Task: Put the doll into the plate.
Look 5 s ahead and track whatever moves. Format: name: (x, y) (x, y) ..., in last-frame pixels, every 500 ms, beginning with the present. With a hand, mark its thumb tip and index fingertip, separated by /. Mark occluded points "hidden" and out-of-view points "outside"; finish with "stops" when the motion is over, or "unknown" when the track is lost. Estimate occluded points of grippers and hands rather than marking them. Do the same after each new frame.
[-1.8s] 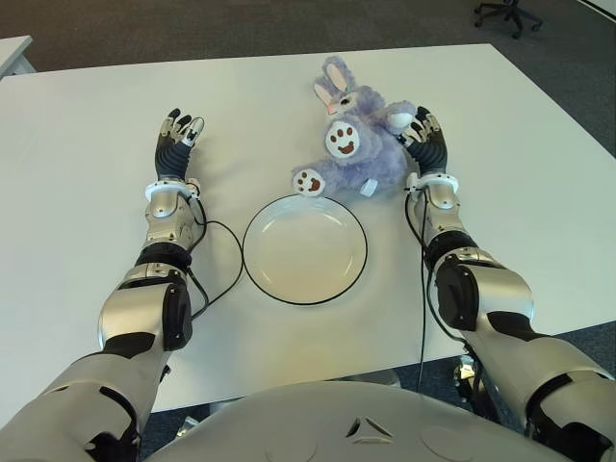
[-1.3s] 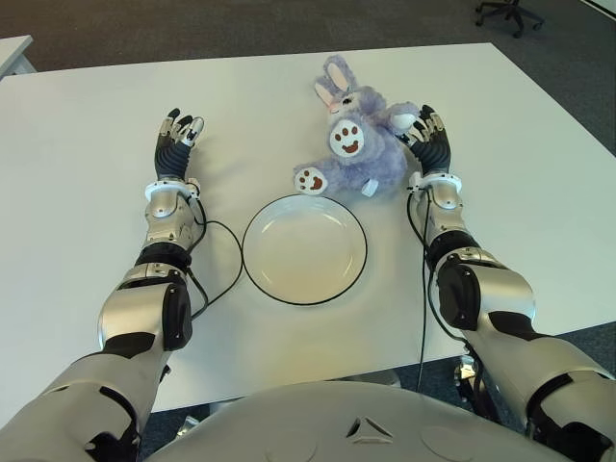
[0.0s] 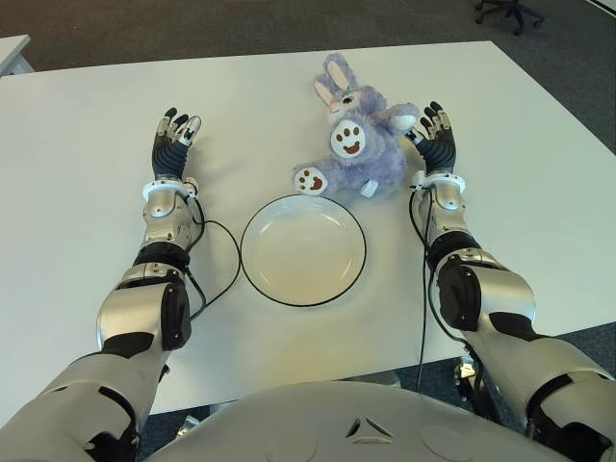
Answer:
right robot hand: (406, 128)/(433, 103) (409, 123)/(435, 98) (412, 112)/(438, 89) (416, 99)/(445, 74) (421, 91)/(454, 59) (425, 83)/(460, 48) (430, 76)/(467, 37) (433, 68)/(472, 20) (432, 64)/(472, 5) (422, 68)/(466, 1) (412, 71)/(455, 3)

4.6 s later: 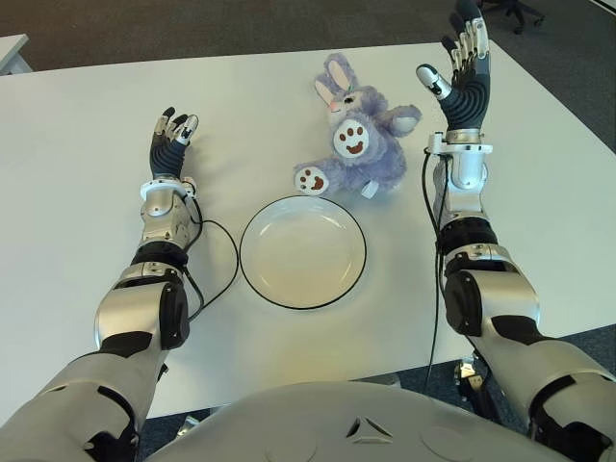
right robot hand: (420, 68)/(465, 0) (410, 71)/(452, 4) (398, 81)/(435, 11) (392, 87)/(421, 19) (384, 95)/(408, 28) (378, 105)/(400, 34) (371, 115)/(392, 40) (368, 120)/(387, 46) (368, 123)/(384, 53) (367, 124)/(381, 56) (367, 127)/(378, 61)

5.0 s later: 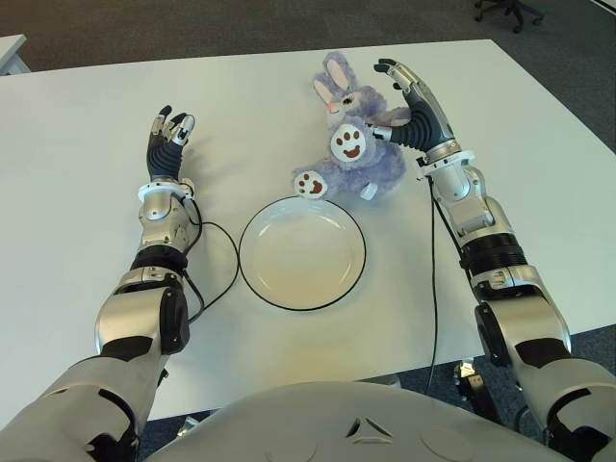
right robot hand: (367, 127)/(378, 61) (367, 131)/(380, 66) (367, 135)/(383, 71) (369, 134)/(386, 70) (375, 130)/(391, 66) (382, 126)/(396, 63) (388, 121)/(400, 59) (387, 120)/(401, 62) (383, 120)/(401, 65) (381, 120)/(400, 67) (379, 125)/(398, 72)

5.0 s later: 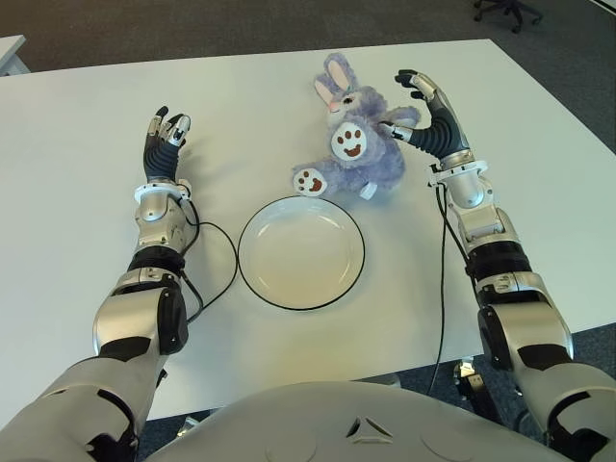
purple plush rabbit: (360, 141) (360, 141) (360, 141) (357, 141) (355, 143) (356, 150) (359, 154) (362, 156) (368, 155) (371, 153) (372, 150)
right robot hand: (379, 125)/(398, 72) (374, 128)/(393, 80) (372, 132)/(382, 89) (368, 136)/(376, 98) (368, 135)/(371, 113) (374, 127)/(370, 123) (375, 129)/(369, 124) (378, 126)/(373, 121) (383, 121)/(380, 116) (388, 119)/(385, 114) (393, 115)/(389, 109)

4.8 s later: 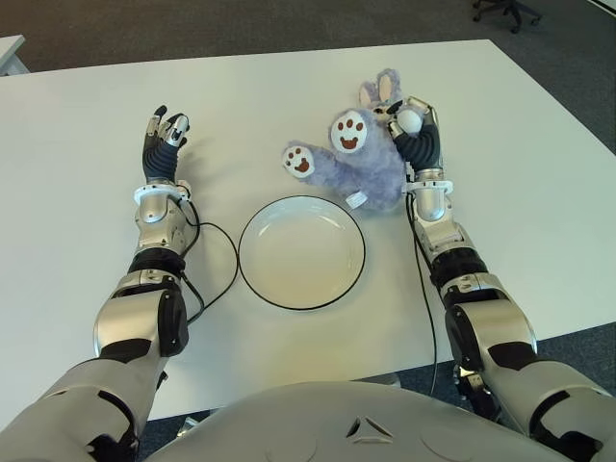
purple plush rabbit: (372, 152) (373, 146) (375, 141) (379, 134) (385, 130) (388, 125) (390, 120) (389, 119) (384, 121) (376, 126) (366, 132)
right robot hand: (391, 117)/(387, 113) (396, 111)/(392, 103) (401, 105)/(398, 94) (408, 95)/(406, 83) (418, 88)/(414, 76) (424, 80)/(419, 67) (430, 73)/(424, 58) (430, 70)/(425, 53) (428, 69)/(421, 51) (418, 72)/(411, 53) (404, 77)/(397, 58)

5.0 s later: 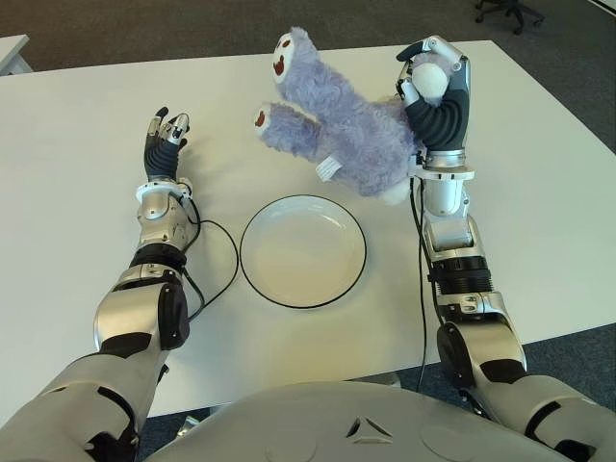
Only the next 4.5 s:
purple plush rabbit: (366, 132) (351, 140) (341, 144) (333, 147) (325, 150) (320, 153) (316, 159) (312, 166) (310, 173) (308, 181)
left robot hand: (187, 115)/(166, 108) (188, 115)/(168, 108) (194, 115)/(172, 106) (197, 115)/(175, 106) stops
right robot hand: (404, 77)/(397, 58) (383, 86)/(376, 66) (371, 91)/(361, 71) (362, 94)/(352, 74) (354, 96)/(343, 77) (346, 100)/(334, 81) (338, 108)/(326, 91) (331, 118)/(319, 100) (326, 128)/(313, 111) (320, 139)/(306, 122)

